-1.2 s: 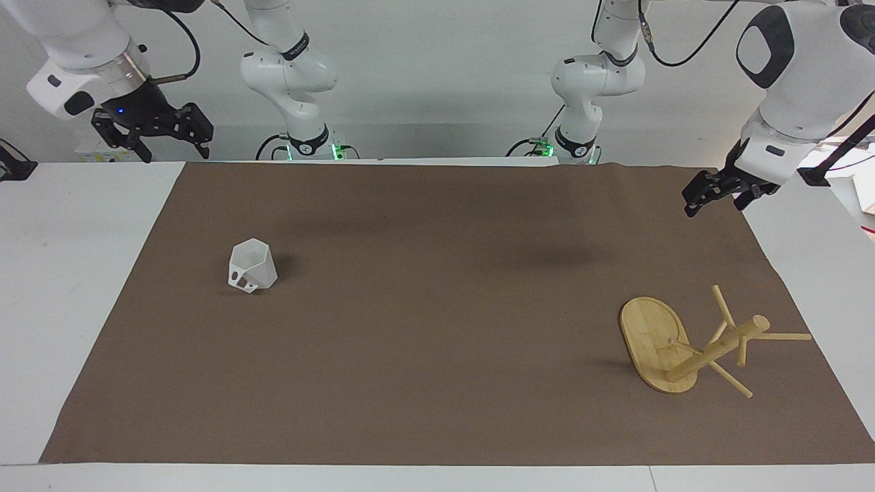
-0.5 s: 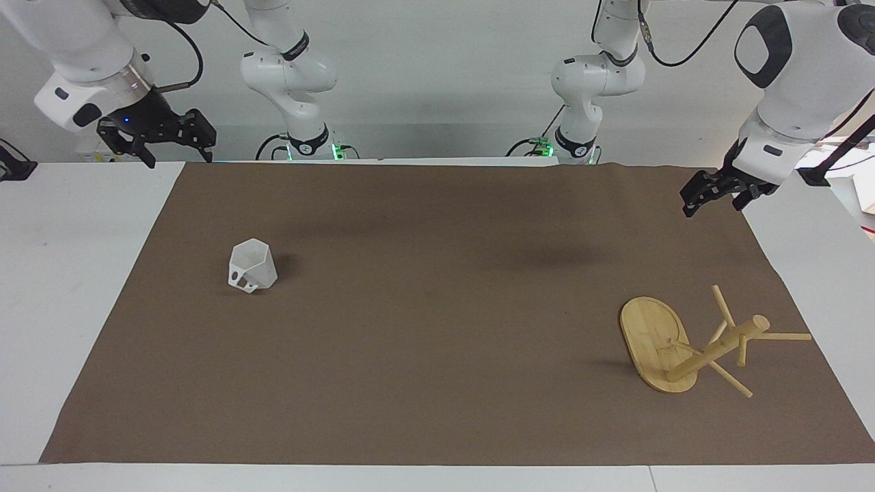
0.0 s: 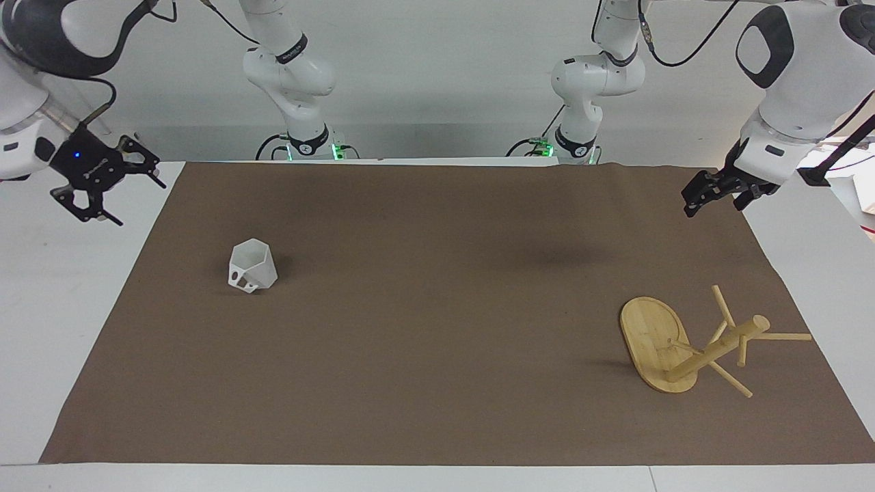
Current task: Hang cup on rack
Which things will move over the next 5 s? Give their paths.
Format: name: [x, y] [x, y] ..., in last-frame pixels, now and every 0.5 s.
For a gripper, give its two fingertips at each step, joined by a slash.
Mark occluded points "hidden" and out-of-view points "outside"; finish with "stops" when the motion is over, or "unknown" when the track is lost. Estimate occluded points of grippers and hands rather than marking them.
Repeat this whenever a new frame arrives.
white faceted cup: [252, 265] [252, 265] [252, 265] [252, 265] [255, 266] [279, 268] [365, 263] [457, 249] [485, 243] [483, 246] [499, 264]
robot's left gripper: [692, 212]/[738, 205] [692, 212]/[738, 205] [692, 212]/[738, 205] [692, 212]/[738, 205] [692, 212]/[738, 205] [692, 212]/[738, 205] [675, 212]/[721, 206] [534, 231]/[576, 228] [498, 249]/[535, 248] [494, 252]/[500, 252] [497, 260]/[502, 259]
robot's right gripper: [122, 221]/[162, 187] [155, 273]/[175, 237] [221, 274]/[233, 241] [243, 279]/[254, 245] [260, 284]/[271, 252] [281, 282]/[288, 256] [369, 291]/[373, 260] [480, 262]/[488, 232] [484, 264]/[493, 235] [487, 264]/[495, 235] [473, 271]/[484, 234]

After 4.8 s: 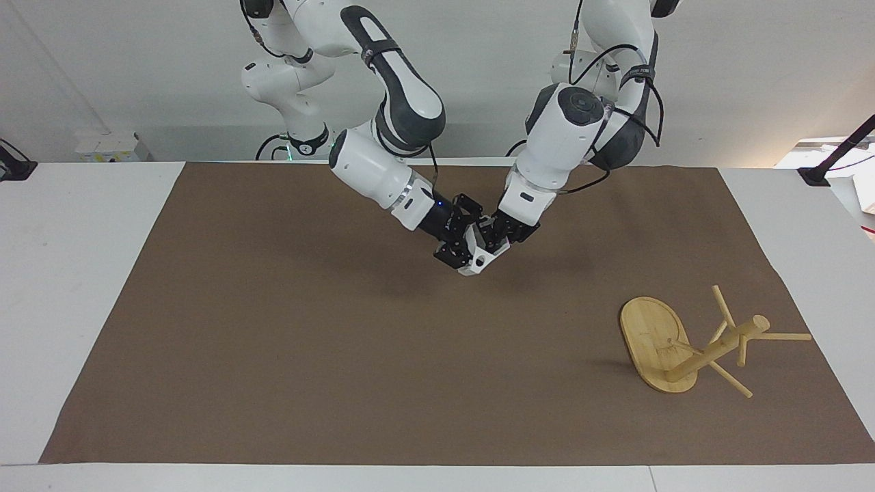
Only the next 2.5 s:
white faceted cup: [483, 247] [521, 286] [587, 329] [641, 335] [658, 341] [673, 364]
robot's left gripper: [491, 254]/[497, 253] [532, 282]/[535, 280] [591, 325]/[593, 323] [643, 329]/[644, 328] [659, 329]/[661, 328] [655, 326]/[660, 313]
robot's right gripper: [484, 266]/[492, 237] [448, 273]/[456, 235] [279, 267]/[291, 227] [161, 238]/[196, 206] [146, 177]/[199, 164] [149, 165]/[203, 158]

